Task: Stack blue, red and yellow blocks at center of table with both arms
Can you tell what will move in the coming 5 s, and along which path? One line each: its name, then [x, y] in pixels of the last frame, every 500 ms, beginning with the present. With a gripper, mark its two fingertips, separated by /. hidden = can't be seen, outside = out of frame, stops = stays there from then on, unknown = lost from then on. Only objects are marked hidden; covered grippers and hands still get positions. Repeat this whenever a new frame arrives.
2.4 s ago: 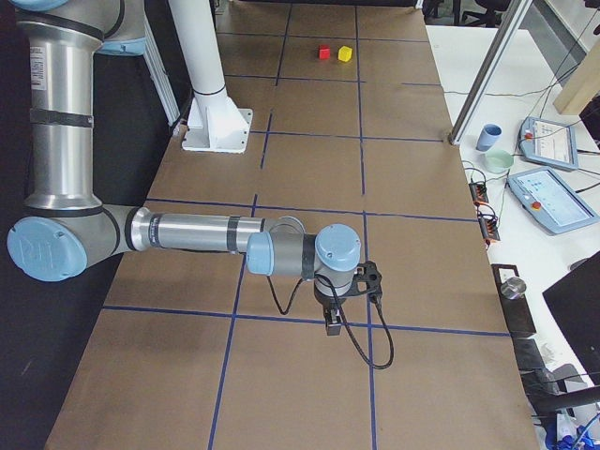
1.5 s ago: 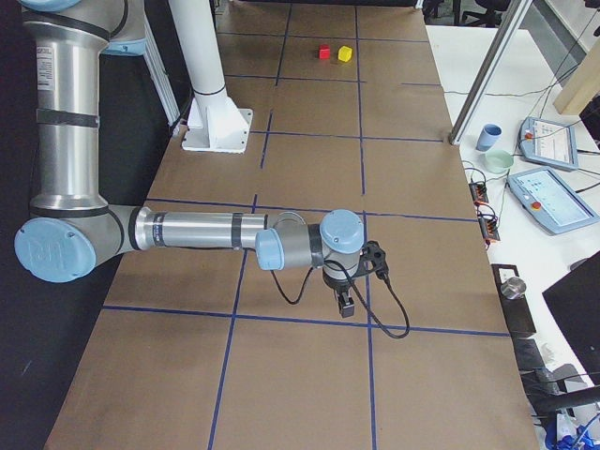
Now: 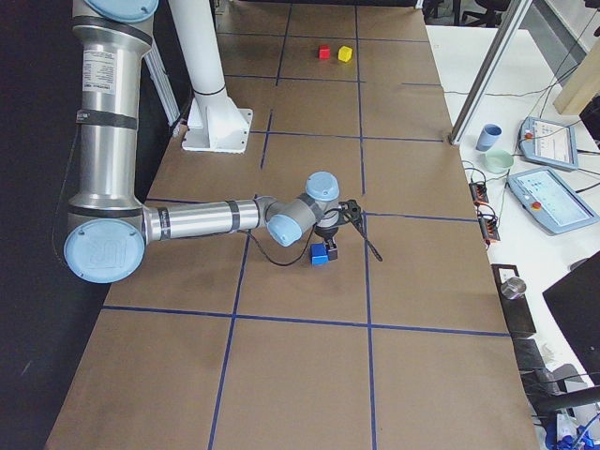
blue block: [319, 254] [319, 255] [323, 234] [328, 201] [334, 168] [333, 136] [327, 125] stops
robot's right gripper: [324, 235]/[331, 258] [319, 243]/[325, 266] [317, 246]/[322, 265] [328, 227]/[332, 240] [339, 169]/[341, 180] [334, 126]/[333, 135] [327, 122]/[327, 130] [326, 126]/[326, 134] [326, 124]/[326, 136] [336, 115]/[336, 130] [357, 132]/[362, 149]

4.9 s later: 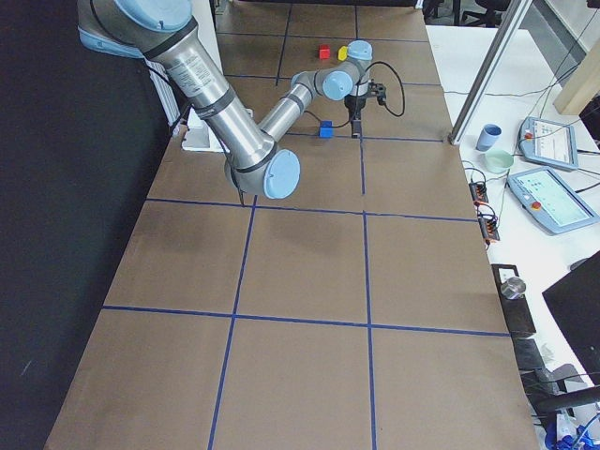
red block: [323, 53] [323, 53] [323, 53] [323, 53] [323, 53] [323, 53] [323, 53] [325, 53] [327, 57] [329, 74] [332, 92]
robot's left gripper: outside outside outside/[336, 5] [332, 20]/[330, 27] [330, 34]/[331, 42] [329, 42]/[330, 50] [325, 47]/[326, 56] [324, 51]/[325, 58] [329, 54]/[329, 59] [337, 69]/[336, 74] [334, 88]/[333, 95]
robot's right gripper: [352, 124]/[355, 140] [374, 179]/[386, 198] [354, 257]/[372, 283] [328, 285]/[342, 315] [327, 285]/[340, 315] [326, 286]/[340, 316] stops

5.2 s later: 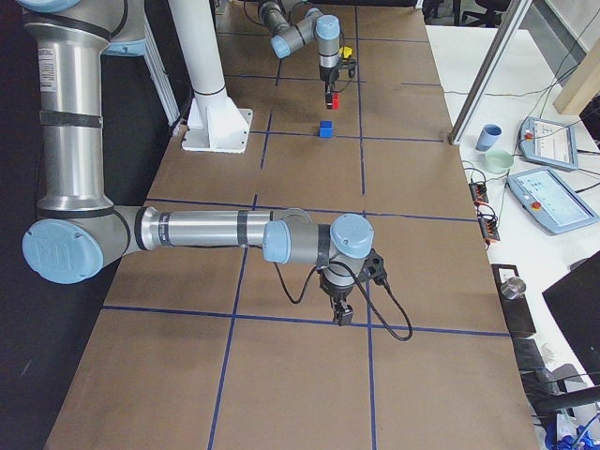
red block: [333, 100] [329, 111] [327, 118] stops
robot's left gripper: [333, 100]/[332, 108] [329, 116]/[328, 124] [328, 117]/[327, 125] [328, 117]/[327, 126] [328, 118]/[327, 126] [328, 118]/[327, 127] [328, 117]/[327, 127] [331, 110]/[330, 123] [338, 86]/[338, 98] [351, 57]/[346, 67] [357, 37]/[349, 45]

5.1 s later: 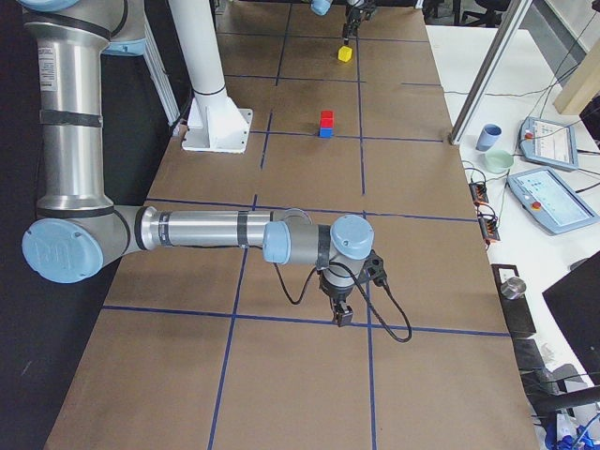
yellow block: [345, 53] [345, 53] [345, 53] [344, 54] [346, 56] [349, 59] [351, 62] [347, 72] [338, 86] [329, 100] [328, 104]
robot's left gripper: [357, 37]/[349, 45] [355, 40]/[348, 47] [354, 42]/[347, 49] [349, 49]/[343, 57] [347, 52]/[341, 59] [346, 56]/[342, 61] [354, 59]/[351, 64] [348, 74]/[348, 80] [332, 86]/[333, 93] [327, 100]/[327, 108] [328, 105]/[328, 113]

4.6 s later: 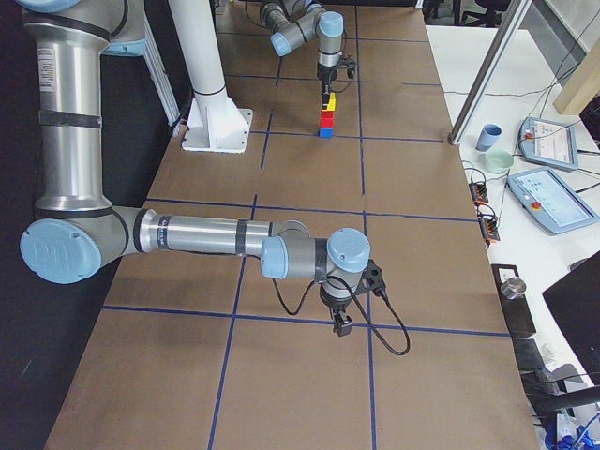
robot's left gripper: [327, 101]/[327, 109] [328, 105]/[328, 113] [328, 107]/[328, 115] [328, 107]/[328, 115] [327, 108]/[327, 116] [327, 108]/[327, 116] [327, 106]/[327, 116] [330, 93]/[331, 105] [337, 67]/[333, 78] [349, 29]/[342, 40] outside/[338, 5]

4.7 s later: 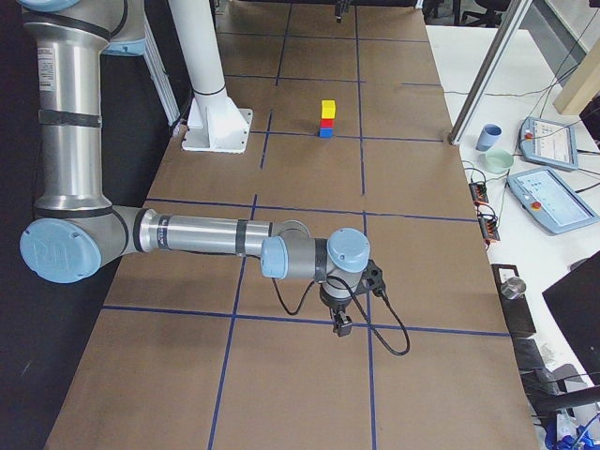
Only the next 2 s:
robot's left gripper: [349, 12]/[342, 22] outside outside stops

